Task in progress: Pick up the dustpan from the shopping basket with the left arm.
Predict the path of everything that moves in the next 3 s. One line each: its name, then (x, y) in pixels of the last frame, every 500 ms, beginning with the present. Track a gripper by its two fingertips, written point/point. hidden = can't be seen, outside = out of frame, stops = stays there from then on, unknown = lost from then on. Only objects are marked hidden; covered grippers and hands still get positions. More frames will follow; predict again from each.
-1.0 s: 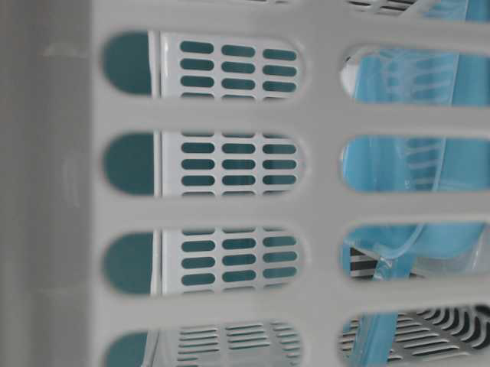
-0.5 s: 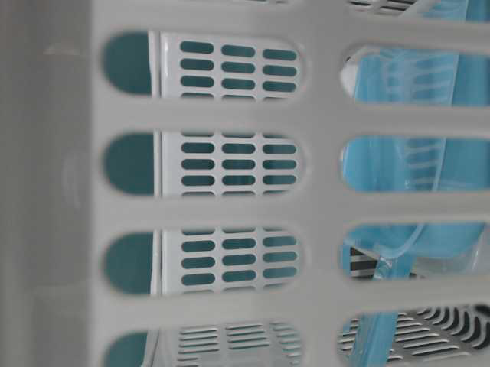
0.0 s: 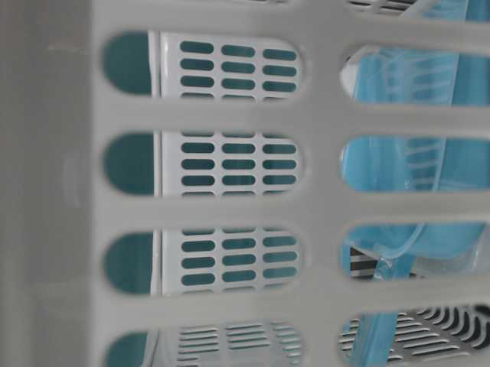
blue dustpan: (417, 157) (417, 157) (417, 157) (416, 157) (188, 135) hidden hidden
black robot gripper: outside (179, 256)/(171, 310) (283, 273)/(301, 312) (386, 289)/(429, 315) (193, 264)/(218, 281) outside outside

